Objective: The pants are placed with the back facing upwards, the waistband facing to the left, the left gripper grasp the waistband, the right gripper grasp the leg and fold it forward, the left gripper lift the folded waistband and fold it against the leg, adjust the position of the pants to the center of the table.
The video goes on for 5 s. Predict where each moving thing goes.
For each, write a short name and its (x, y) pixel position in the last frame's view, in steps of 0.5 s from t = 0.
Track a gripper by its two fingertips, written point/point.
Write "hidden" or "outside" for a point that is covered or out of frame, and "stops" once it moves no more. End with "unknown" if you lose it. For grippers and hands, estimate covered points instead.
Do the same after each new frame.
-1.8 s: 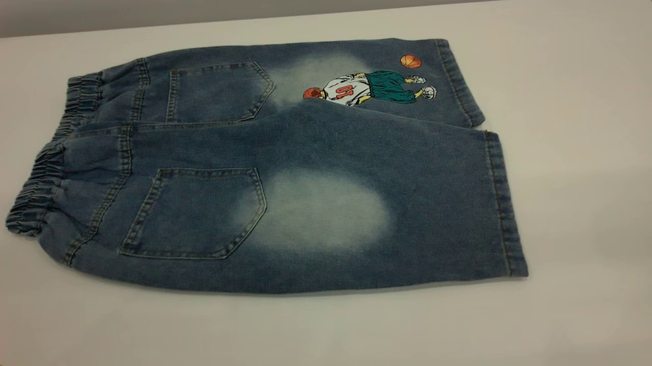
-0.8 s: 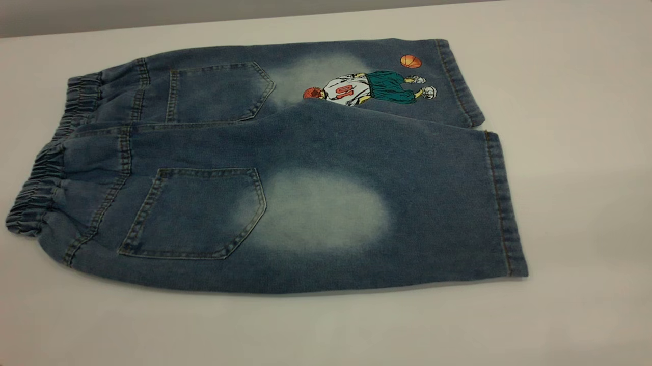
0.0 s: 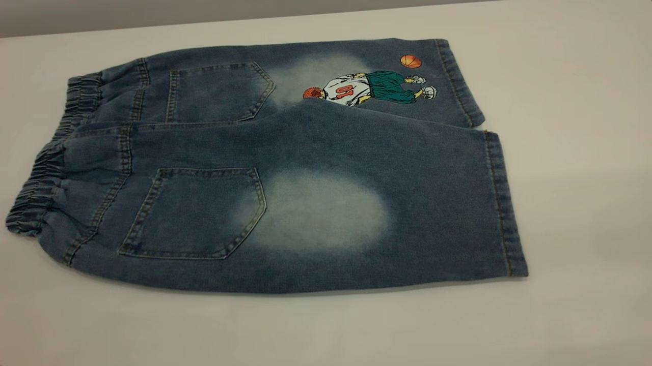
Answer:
right black gripper: outside outside outside outside outside (557, 27)/(604, 58) (515, 147)/(559, 179) (485, 247)/(528, 280) (469, 247)/(507, 278) (455, 235)/(488, 264) (448, 203)/(480, 232)

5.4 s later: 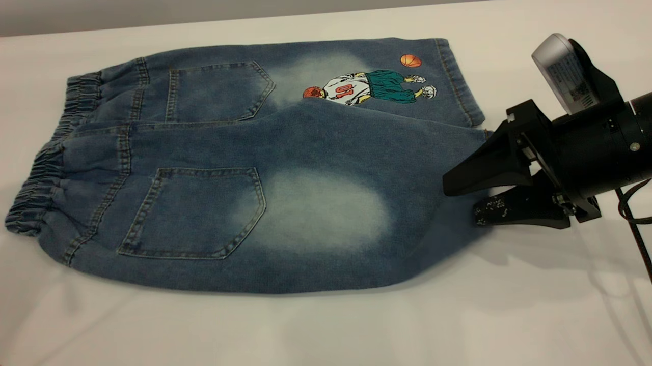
right black gripper: (445, 185)/(476, 215) (487, 196)/(521, 223) (515, 236)/(552, 263) (511, 254)/(548, 282) (501, 256)/(535, 284) (489, 233)/(521, 266) (490, 234)/(518, 264) (498, 245)/(511, 261) (499, 232)/(510, 245) (500, 188)/(511, 202) (500, 181)/(511, 195)

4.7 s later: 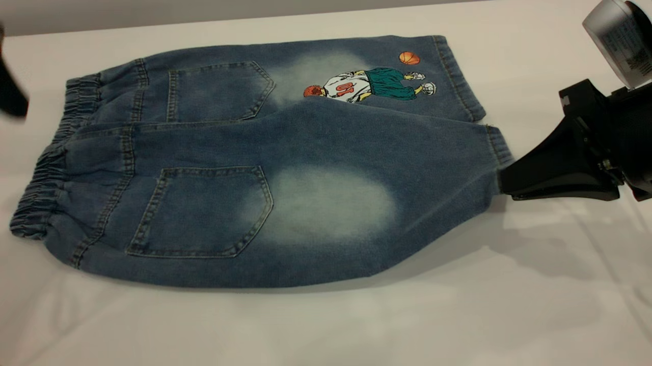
blue denim shorts: (271, 160) (271, 160) (271, 160) (271, 160) (271, 160) (271, 160) (271, 160) (271, 160) (270, 159) (258, 148) (258, 124)
left black gripper: (23, 109)/(0, 114) outside outside (38, 204)/(4, 218) (48, 205)/(10, 220) (57, 206)/(17, 223) (63, 207)/(23, 224) (64, 210)/(28, 225) (63, 211)/(36, 223) (48, 182)/(37, 192) (62, 115)/(53, 125)
right black gripper: (500, 180)/(511, 193) (499, 182)/(510, 196) (499, 183)/(510, 197) (499, 183)/(510, 197) (498, 183)/(509, 197) (498, 182)/(509, 196) (497, 181)/(508, 195) (496, 179)/(507, 193) (495, 176)/(506, 190) (487, 153)/(498, 167) (477, 100)/(487, 113)

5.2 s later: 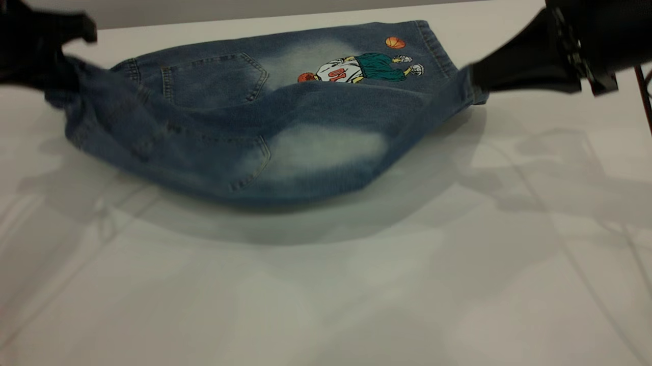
blue denim shorts: (264, 111) (280, 64) (278, 50) (283, 48) (287, 51) (285, 56) (280, 60) stops
left black gripper: (77, 81)/(67, 91) (67, 12)/(59, 21) outside outside (146, 4)/(134, 10) (144, 9)/(126, 15) (143, 15)/(114, 21) outside (57, 4)/(10, 1) (69, 10)/(24, 7) (90, 21)/(47, 17)
right black gripper: (474, 74)/(483, 86) (471, 5)/(479, 15) outside outside (475, 2)/(482, 11) (472, 2)/(487, 11) (469, 3)/(493, 11) outside outside outside outside

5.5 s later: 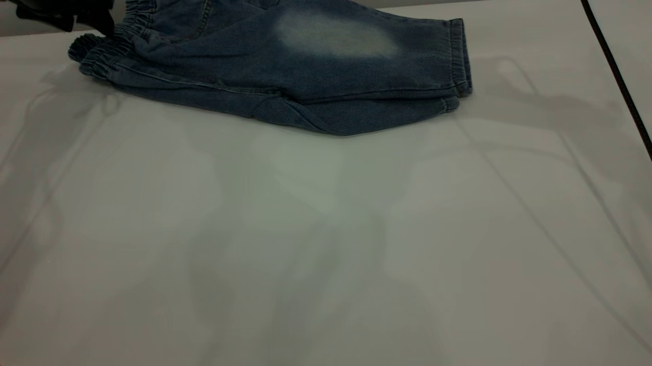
blue denim shorts: (280, 60) (281, 60) (283, 60) (286, 61) (288, 63) (288, 70) (295, 76) (314, 79) (331, 84) (342, 93) (347, 94)
left black gripper: (110, 32)/(69, 26) (133, 56)/(96, 59) (137, 57)/(112, 66) (131, 47)/(118, 56) (119, 30)/(108, 36) outside outside outside outside outside outside
right black gripper: outside outside outside outside (362, 69)/(404, 61) (354, 94)/(395, 85) (366, 80)/(407, 65) (378, 82)/(418, 63) (386, 104)/(424, 84) (389, 125)/(427, 106) (411, 43)/(454, 22)

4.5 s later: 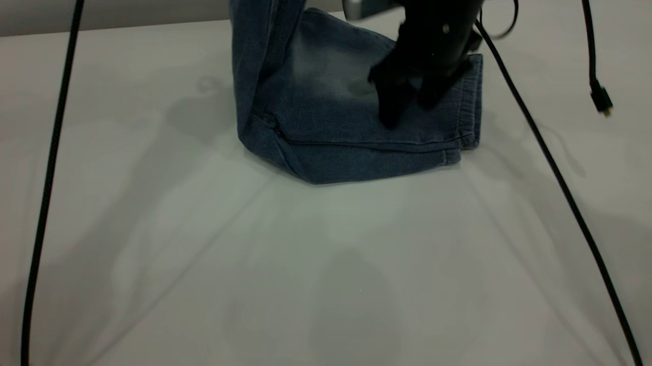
blue denim shorts: (342, 94) (347, 94) (351, 94) (388, 99) (410, 107) (412, 111) (412, 111) (411, 111) (407, 113) (377, 116) (348, 118)
left black gripper: outside outside outside outside outside outside (379, 13)/(372, 14) (389, 68)/(380, 71) (386, 111)/(376, 114) (369, 114)/(345, 106) (352, 110)/(316, 90)
right black gripper: (389, 126)/(427, 107) (412, 40)/(455, 19) outside outside outside outside outside outside outside outside outside

